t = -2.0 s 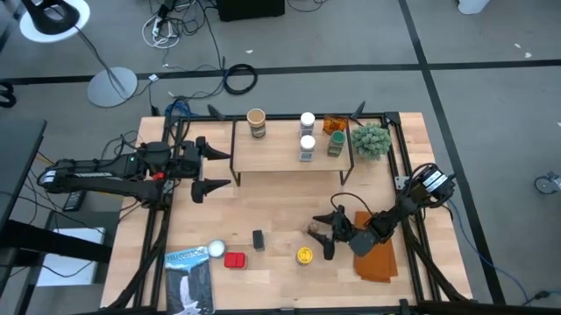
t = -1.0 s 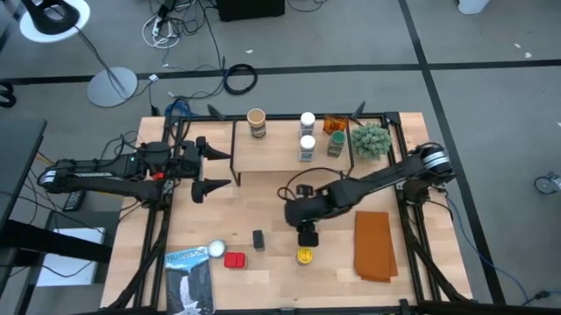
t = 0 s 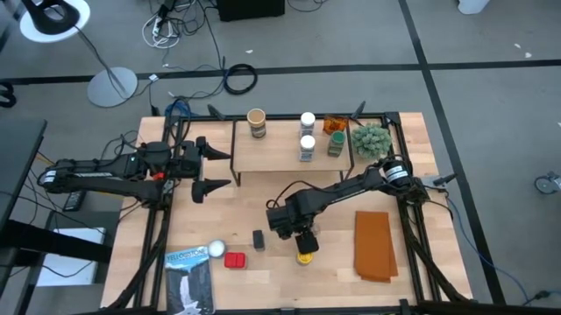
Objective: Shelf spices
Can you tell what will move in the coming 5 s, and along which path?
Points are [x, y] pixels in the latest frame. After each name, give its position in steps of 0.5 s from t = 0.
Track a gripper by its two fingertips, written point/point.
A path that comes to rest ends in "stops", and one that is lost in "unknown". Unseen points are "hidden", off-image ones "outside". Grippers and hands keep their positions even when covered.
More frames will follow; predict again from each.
robot's right gripper: [303, 239]/[299, 226] [304, 241]/[301, 229] [304, 236]/[303, 232] [293, 225]/[293, 225] [299, 218]/[299, 218] [319, 234]/[319, 234] [324, 246]/[324, 246] [320, 258]/[320, 256] [312, 266]/[314, 250] [305, 264]/[304, 241] [261, 259]/[259, 237]

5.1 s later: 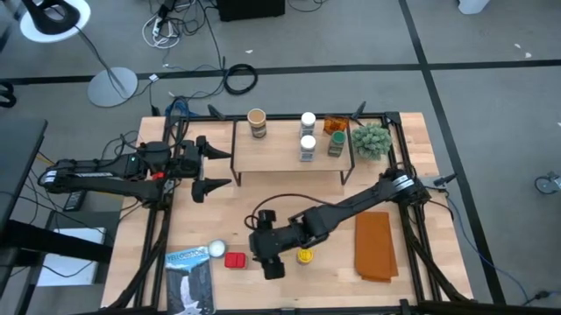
robot's left gripper: [232, 156]/[231, 180] [232, 156]/[231, 179] [232, 155]/[231, 179] [232, 155]/[231, 179] [231, 153]/[231, 177] [229, 147]/[228, 172] [230, 149]/[228, 173] [229, 146]/[230, 169] [242, 157]/[244, 181] [241, 199]/[247, 223] [235, 235]/[241, 260]
robot's right gripper: [253, 259]/[251, 239] [239, 268]/[237, 250] [241, 266]/[240, 248] [238, 262]/[236, 243] [260, 243]/[260, 224] [324, 238]/[328, 226] [322, 245]/[324, 237] [319, 221]/[319, 216] stops

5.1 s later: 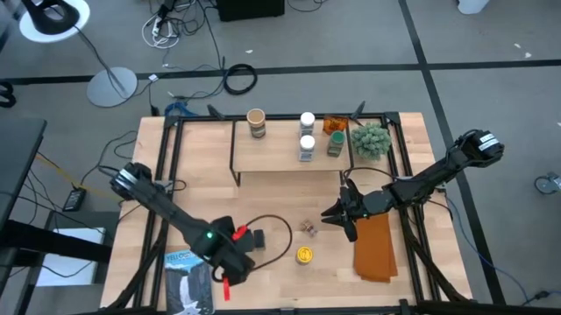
robot's left gripper: [235, 240]/[241, 265] [234, 243]/[240, 267] [236, 243]/[239, 267] [240, 249]/[243, 269] [237, 252]/[240, 265] [251, 233]/[252, 247] [264, 158]/[264, 171] [276, 127]/[275, 140] [286, 128]/[286, 141] [283, 124]/[283, 140] [284, 120]/[284, 136]

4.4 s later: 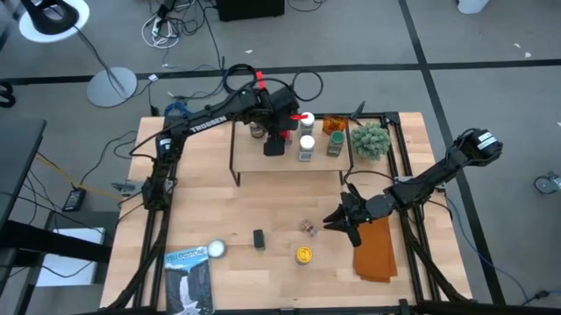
robot's left gripper: [283, 125]/[283, 139] [284, 122]/[284, 138] [276, 118]/[278, 135] [266, 148]/[272, 165] [255, 193]/[267, 208] [241, 217]/[257, 225] [253, 228]/[270, 231] [258, 238]/[274, 239] [257, 238]/[273, 238] [256, 237]/[272, 238] [252, 232]/[269, 233]
robot's right gripper: [324, 227]/[324, 222] [324, 227]/[324, 222] [324, 227]/[324, 222] [325, 228]/[324, 223] [327, 231]/[326, 226] [329, 236]/[328, 231] [337, 249]/[335, 244] stops

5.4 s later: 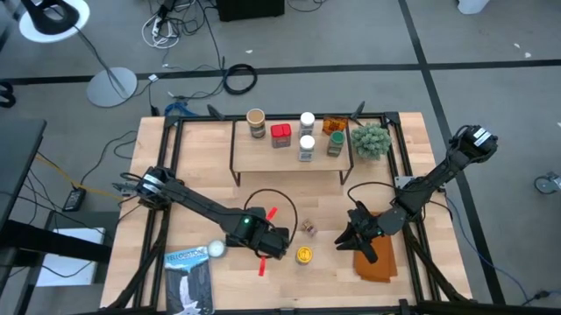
robot's left gripper: [256, 239]/[273, 240] [253, 240]/[269, 241] [254, 238]/[268, 239] [257, 236]/[264, 239] [263, 211]/[266, 218] [274, 164]/[275, 172] [278, 145]/[279, 152] [284, 144]/[284, 152] [279, 147]/[279, 156] stops

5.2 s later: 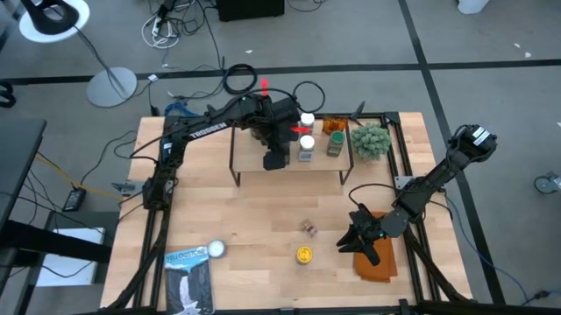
robot's left gripper: [282, 143]/[282, 156] [271, 144]/[274, 157] [270, 150]/[273, 166] [294, 198]/[295, 216] [292, 212]/[292, 228] [259, 205]/[257, 220] [256, 205]/[254, 220] [247, 207]/[244, 222] [247, 208]/[243, 222] stops
robot's right gripper: [339, 251]/[337, 246] [339, 251]/[337, 246] [339, 251]/[337, 246] [339, 251]/[337, 246] [337, 249]/[335, 244] [328, 238]/[328, 234] [319, 225]/[319, 225] [304, 243]/[303, 239] [315, 266]/[310, 248] [311, 256]/[307, 235] [316, 248]/[317, 228]

